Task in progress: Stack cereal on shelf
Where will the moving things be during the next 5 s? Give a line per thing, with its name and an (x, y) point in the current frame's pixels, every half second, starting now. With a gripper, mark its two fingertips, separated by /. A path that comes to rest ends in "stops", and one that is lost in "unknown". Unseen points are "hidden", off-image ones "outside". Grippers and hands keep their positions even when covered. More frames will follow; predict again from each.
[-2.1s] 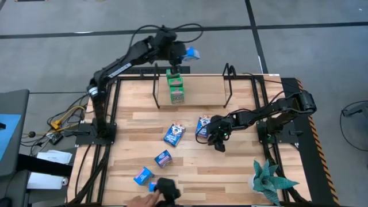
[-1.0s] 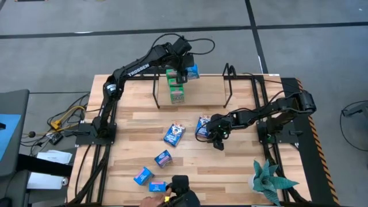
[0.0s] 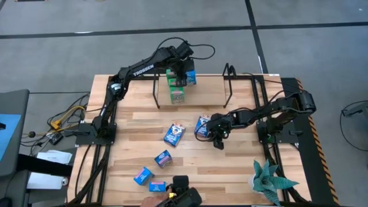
robot's left gripper: (185, 72)/(186, 77) (185, 72)/(186, 78) (188, 69)/(188, 76) (189, 67)/(190, 75) (184, 62)/(185, 75) (161, 102)/(164, 115) (149, 143)/(156, 156) (136, 164)/(146, 173) (138, 168)/(148, 177) (139, 172)/(149, 182) (141, 172)/(148, 179)
robot's right gripper: (207, 141)/(207, 137) (208, 142)/(208, 138) (208, 142)/(208, 138) (208, 142)/(208, 138) (209, 144)/(208, 140) (211, 149)/(210, 145) (214, 155)/(212, 151) stops

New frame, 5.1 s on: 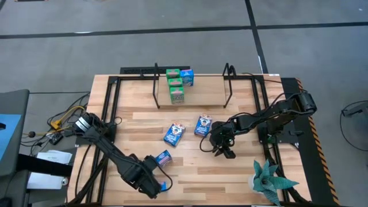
blue cereal box: hidden hidden hidden (144, 175) hidden (168, 123) (190, 92) (195, 81) (192, 83) (189, 84) (188, 85)
robot's left gripper: (142, 171)/(148, 179) (142, 172)/(148, 178) (144, 171)/(148, 176) (142, 161)/(146, 166) (151, 142)/(155, 147) (164, 117)/(168, 122) (186, 86)/(189, 92) (186, 66)/(188, 72) (188, 74)/(190, 79) (187, 78)/(188, 83) (185, 80)/(186, 85)
robot's right gripper: (215, 156)/(213, 153) (216, 157)/(213, 153) (216, 157)/(214, 153) (216, 156)/(214, 152) (216, 155)/(214, 151) (215, 153)/(214, 149) (214, 151)/(213, 147) stops

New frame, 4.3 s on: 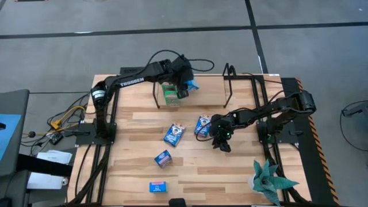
robot's left gripper: (186, 79)/(188, 84) (186, 79)/(187, 84) (185, 80)/(186, 86) (185, 81)/(186, 86) (185, 81)/(185, 87) (185, 82)/(185, 87) (186, 78)/(186, 86) (187, 74)/(188, 82) (165, 74)/(166, 76) (160, 77)/(160, 77) (160, 80)/(160, 80)

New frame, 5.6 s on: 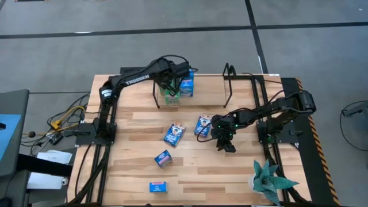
robot's left gripper: (163, 82)/(163, 82) (160, 81)/(160, 81) (160, 81)/(160, 81) (159, 80)/(159, 80) (160, 82)/(160, 82) (164, 81)/(164, 81) (174, 81)/(174, 81) (169, 80)/(169, 80) (175, 101)/(175, 101) (172, 111)/(172, 111) (170, 107)/(170, 107)
robot's right gripper: (218, 151)/(217, 147) (220, 151)/(218, 148) (221, 151)/(219, 147) (222, 152)/(220, 148) (222, 152)/(221, 148) (222, 152)/(221, 149) (223, 154)/(221, 150) (223, 154)/(221, 151) (225, 156)/(223, 153) stops

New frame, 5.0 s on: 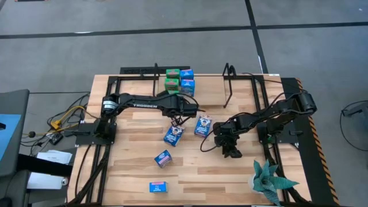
robot's left gripper: (170, 107)/(170, 107) (173, 105)/(173, 105) (173, 100)/(173, 100) (174, 105)/(174, 105) (176, 116)/(176, 116) (157, 168)/(158, 179) (159, 177)/(161, 194) (160, 181)/(163, 197) (161, 179)/(163, 195) (158, 181)/(160, 195) (157, 178)/(157, 188)
robot's right gripper: (225, 158)/(223, 154) (225, 158)/(223, 155) (224, 158)/(222, 155) (224, 159)/(222, 155) (224, 160)/(222, 156) (221, 162)/(219, 159) (217, 162)/(215, 158) stops

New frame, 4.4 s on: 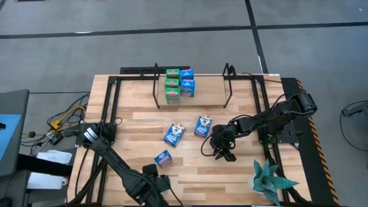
robot's left gripper: (158, 181)/(160, 196) (156, 177)/(158, 188) (157, 179)/(158, 186) (156, 170)/(157, 177) (172, 123)/(174, 129) (185, 87)/(186, 93) (192, 92)/(192, 98) (188, 93)/(188, 98) stops

